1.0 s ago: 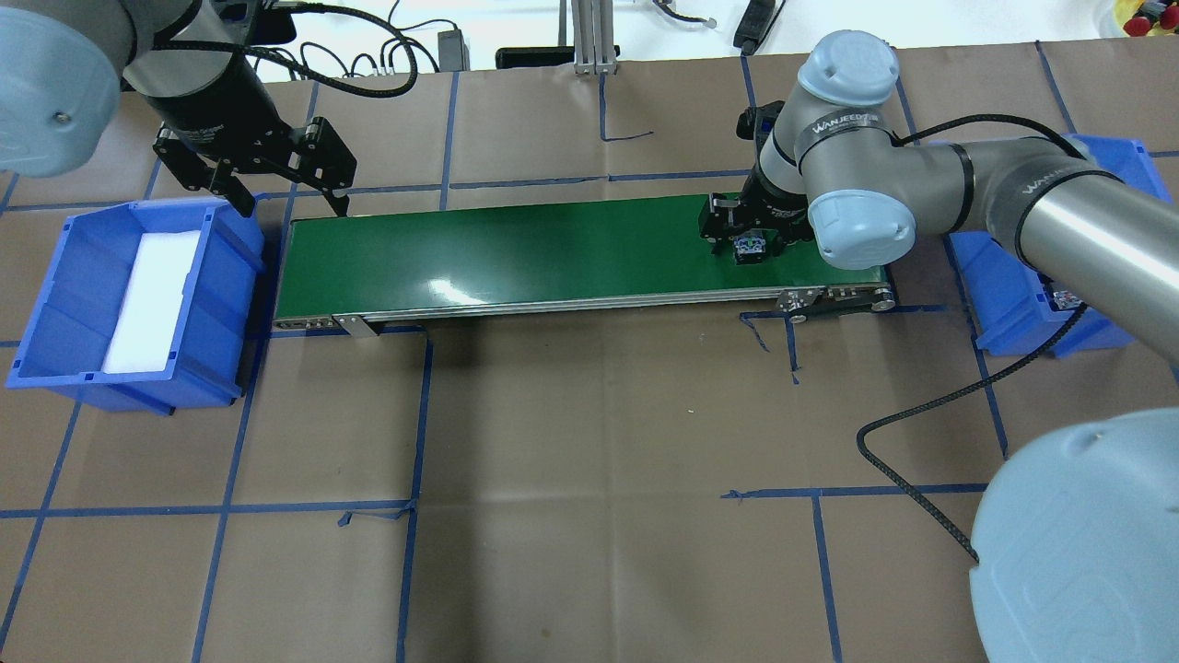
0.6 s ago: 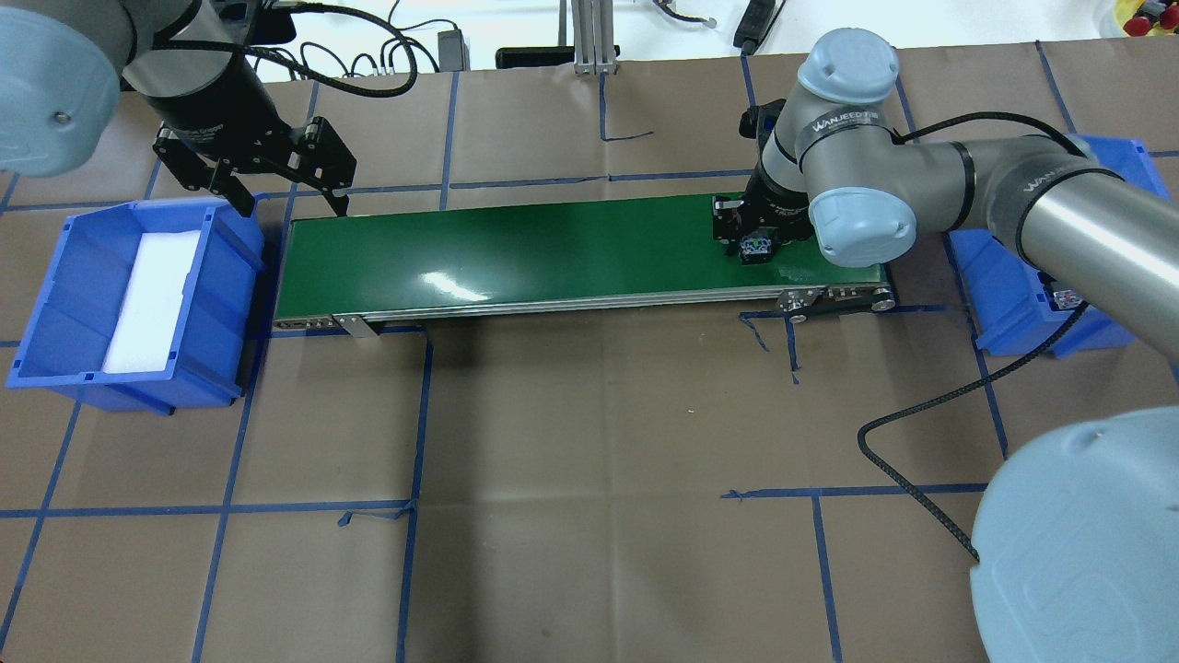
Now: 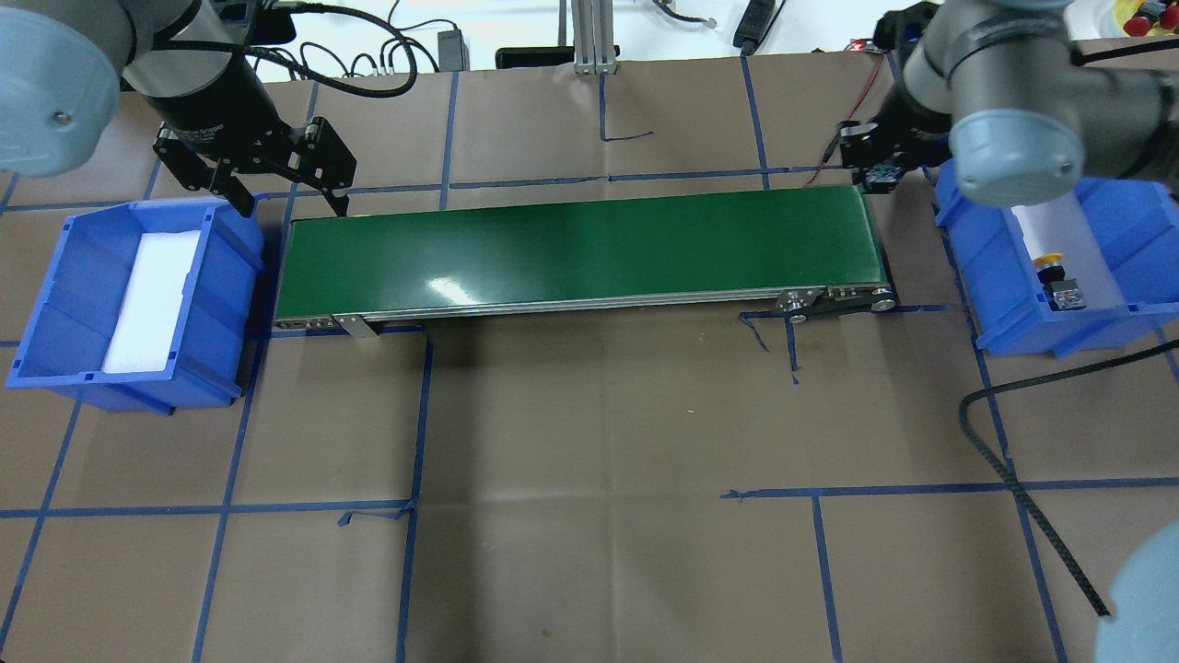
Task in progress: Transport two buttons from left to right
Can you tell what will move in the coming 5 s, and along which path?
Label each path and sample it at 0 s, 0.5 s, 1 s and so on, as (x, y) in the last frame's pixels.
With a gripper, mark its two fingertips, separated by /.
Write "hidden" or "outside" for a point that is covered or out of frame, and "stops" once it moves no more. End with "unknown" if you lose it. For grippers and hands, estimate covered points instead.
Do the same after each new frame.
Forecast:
red-capped push button: (881, 169) (1043, 135) (1080, 154) (1040, 197) (1030, 208) stops
robot's right gripper: (856, 176)/(889, 176) (1069, 127)/(1106, 121) (1064, 173)/(1095, 168) (1031, 207)/(1059, 203) (1018, 220)/(1046, 216) (1002, 202)/(1062, 195) (1034, 176)/(1102, 171) (1014, 157)/(1093, 154) (913, 137)/(1007, 139) (849, 155)/(951, 155) (844, 215)/(951, 213)

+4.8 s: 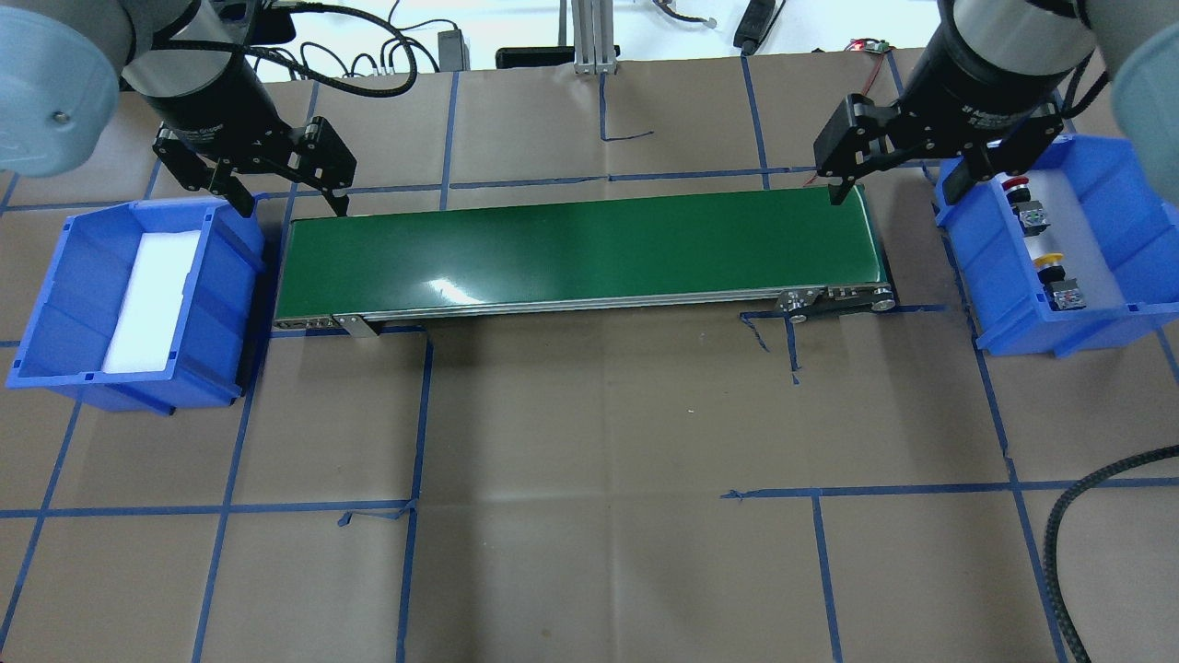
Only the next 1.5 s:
robot's right gripper: (839, 198)/(943, 198) (846, 222)/(954, 219) (841, 217)/(948, 213) (840, 218)/(946, 214)

